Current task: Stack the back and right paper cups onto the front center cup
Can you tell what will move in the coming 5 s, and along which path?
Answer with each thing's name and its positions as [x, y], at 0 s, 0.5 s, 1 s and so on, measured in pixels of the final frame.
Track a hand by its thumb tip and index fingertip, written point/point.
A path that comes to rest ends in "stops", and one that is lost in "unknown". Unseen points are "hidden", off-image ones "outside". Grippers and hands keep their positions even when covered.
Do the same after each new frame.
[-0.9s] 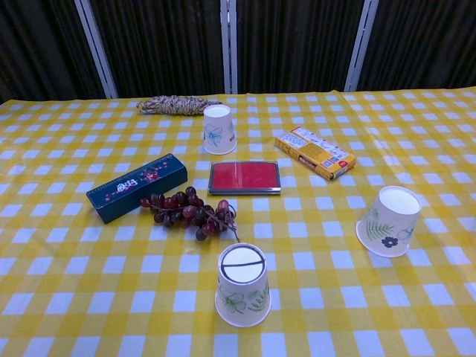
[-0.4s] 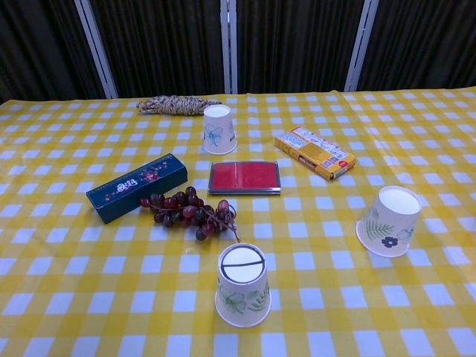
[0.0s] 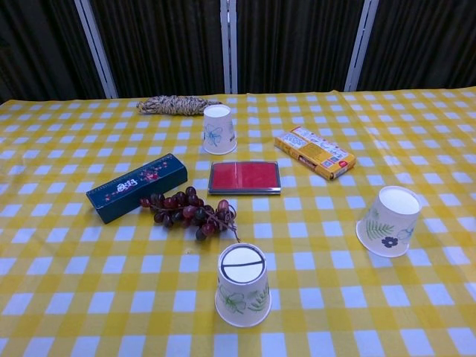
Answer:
paper cup with blue flower print: [219, 130] [219, 130] [219, 130] [219, 131] [216, 129] [216, 108] [216, 104] [210, 149] [221, 212] [232, 235] [244, 266]
left robot hand: outside [156, 116]/[190, 57] [205, 119]/[233, 73] [220, 130]/[241, 99] [215, 127]/[226, 108] [213, 105]/[225, 86] [206, 101]/[226, 79] [188, 146]/[227, 118] [196, 212]/[246, 185] [209, 236]/[259, 213] [207, 270]/[274, 246]

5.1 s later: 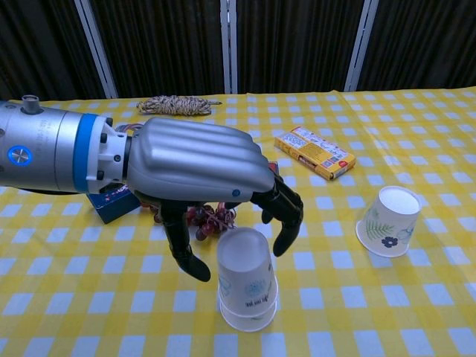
paper cup with blue flower print: [246, 274] [248, 285] stops
paper cup with fern and dark flower print: [389, 222] [389, 222] [389, 222] [389, 222] [389, 222] [389, 222] [388, 222] [380, 218] [348, 210] [291, 227] [259, 246]
left robot hand: [206, 277]/[277, 253] [186, 248]/[298, 186] [31, 147]/[74, 64] outside outside outside outside outside outside outside outside
right robot hand: outside outside outside outside [471, 196]/[440, 135] [446, 223]/[383, 168] [415, 222]/[366, 184] [394, 216]/[360, 191] [368, 207]/[326, 180] [315, 228]/[261, 201] [284, 246]/[222, 211]

